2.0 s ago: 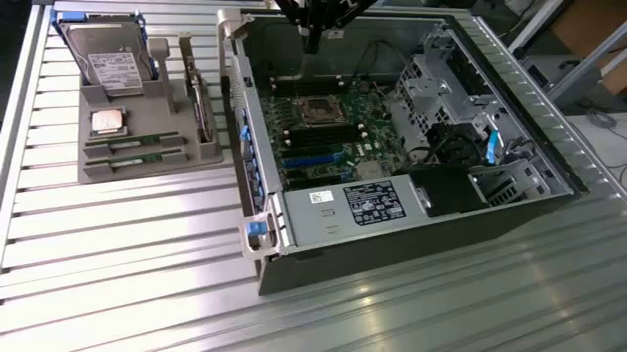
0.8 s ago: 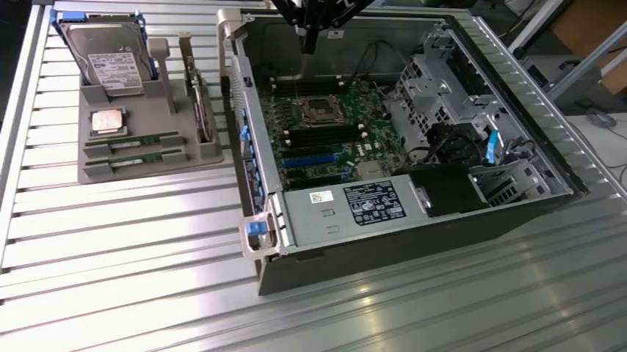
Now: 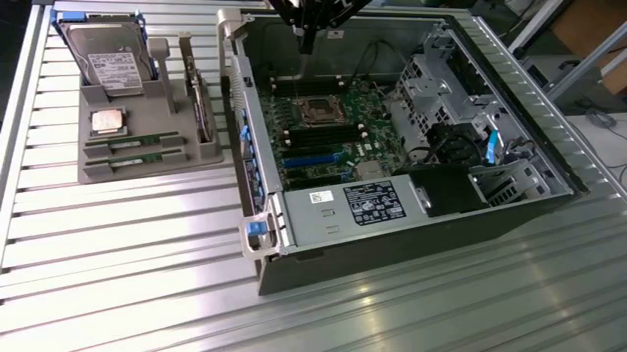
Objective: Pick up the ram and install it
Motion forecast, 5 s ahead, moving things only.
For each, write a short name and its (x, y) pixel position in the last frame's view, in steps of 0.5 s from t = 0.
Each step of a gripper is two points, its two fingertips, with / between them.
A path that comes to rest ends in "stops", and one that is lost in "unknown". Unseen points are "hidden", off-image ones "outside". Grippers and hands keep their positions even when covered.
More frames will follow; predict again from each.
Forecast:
black robot gripper: (303, 52)/(309, 52) (299, 52)/(305, 52) (296, 53)/(302, 53) (293, 53)/(299, 53) (291, 53)/(297, 53) (290, 53)/(296, 53) (288, 53)/(294, 53) stops

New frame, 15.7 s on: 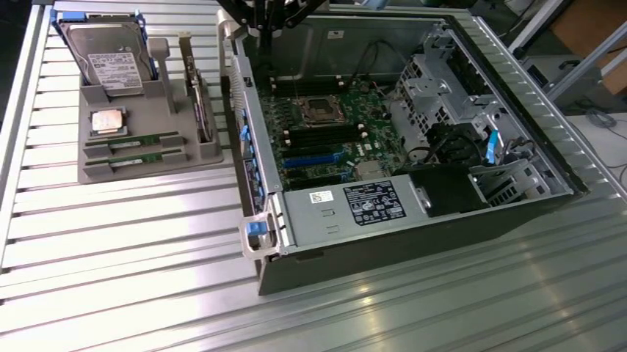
black robot gripper: (262, 54)/(267, 54) (261, 54)/(266, 54) (259, 54)/(265, 54) (256, 54)/(262, 54) (253, 54)/(259, 54) (251, 54)/(257, 54) (249, 54)/(255, 54) stops

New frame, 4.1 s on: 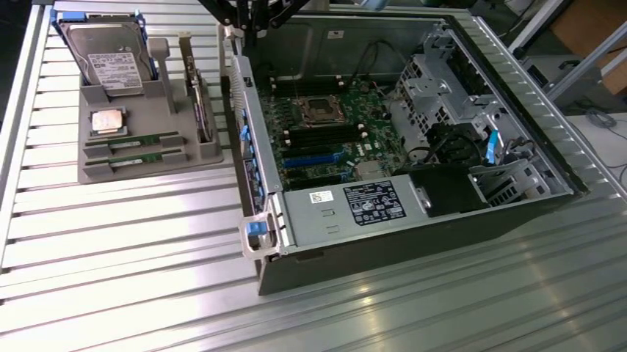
black robot gripper: (247, 54)/(253, 54) (246, 54)/(252, 54) (244, 54)/(250, 54) (243, 54)/(249, 54) (241, 54)/(247, 54) (239, 54)/(245, 54) (238, 54)/(244, 54) (237, 54)/(243, 54) (236, 55)/(242, 55) stops

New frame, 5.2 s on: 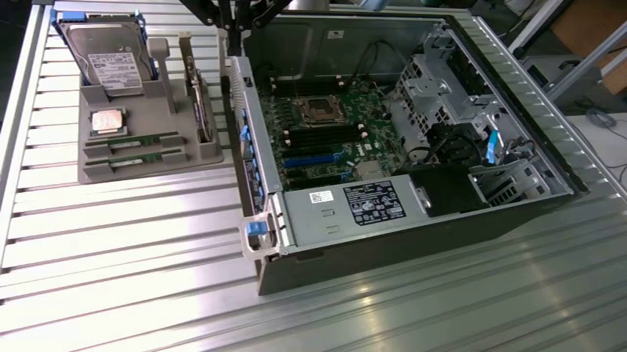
black robot gripper: (231, 55)/(237, 55) (229, 55)/(235, 55) (227, 55)/(233, 55) (227, 55)/(232, 55) (226, 55)/(231, 55) (224, 55)/(230, 55) (223, 55)/(229, 55) (222, 55)/(228, 55) stops

